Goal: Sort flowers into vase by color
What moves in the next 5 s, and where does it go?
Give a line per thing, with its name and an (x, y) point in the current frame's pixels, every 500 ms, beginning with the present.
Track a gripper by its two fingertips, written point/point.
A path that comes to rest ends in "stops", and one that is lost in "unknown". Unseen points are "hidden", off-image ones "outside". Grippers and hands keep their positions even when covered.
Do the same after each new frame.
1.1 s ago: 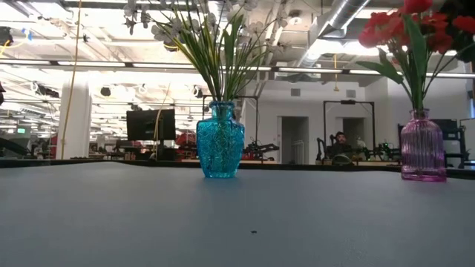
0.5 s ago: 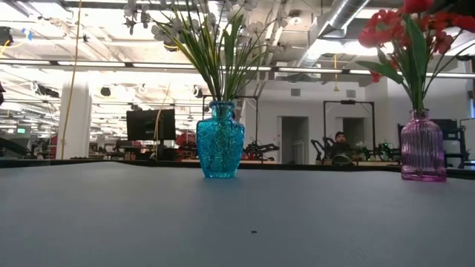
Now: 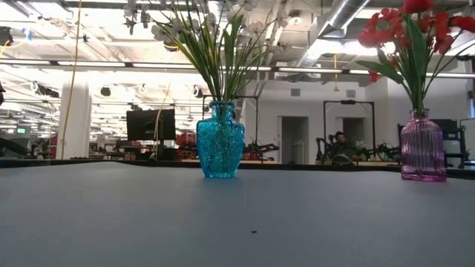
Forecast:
robot's right gripper: outside/(413, 3) (384, 33)/(394, 36) (418, 78)/(418, 78) (441, 72)/(441, 72) (432, 74)/(432, 74) (417, 99)/(417, 99) (409, 110)/(409, 110) (383, 109)/(383, 109) (383, 109)/(383, 109) (401, 114)/(403, 114) (401, 115)/(403, 116)

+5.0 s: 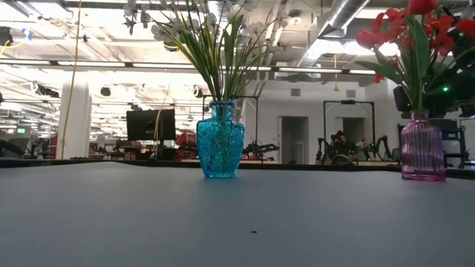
robot's left gripper: outside (151, 21)/(151, 16) (144, 78)/(146, 75) (135, 83)/(137, 80) (132, 78)/(134, 74) (131, 90)/(133, 87) (123, 116)/(125, 113) stops

